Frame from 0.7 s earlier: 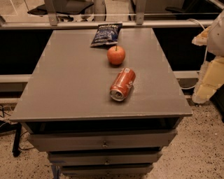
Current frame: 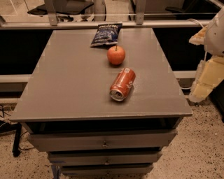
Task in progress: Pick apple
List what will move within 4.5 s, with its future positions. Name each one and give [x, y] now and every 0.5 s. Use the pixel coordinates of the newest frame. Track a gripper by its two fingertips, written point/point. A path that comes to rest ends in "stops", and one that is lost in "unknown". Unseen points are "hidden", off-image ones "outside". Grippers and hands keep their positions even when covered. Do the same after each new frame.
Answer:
red apple: [116, 55] [116, 55] [116, 55] [116, 55] [116, 55] [116, 56] [115, 56] [114, 56] [114, 51] [114, 46]
robot gripper: [194, 100]/[190, 41] [164, 88]/[166, 37] [138, 78]/[145, 34] [119, 68]/[131, 34] [113, 62]/[124, 35] [111, 62]/[120, 40] [110, 63]/[116, 45] [109, 64]/[113, 49] [109, 59]/[113, 44] [110, 54]/[114, 39]

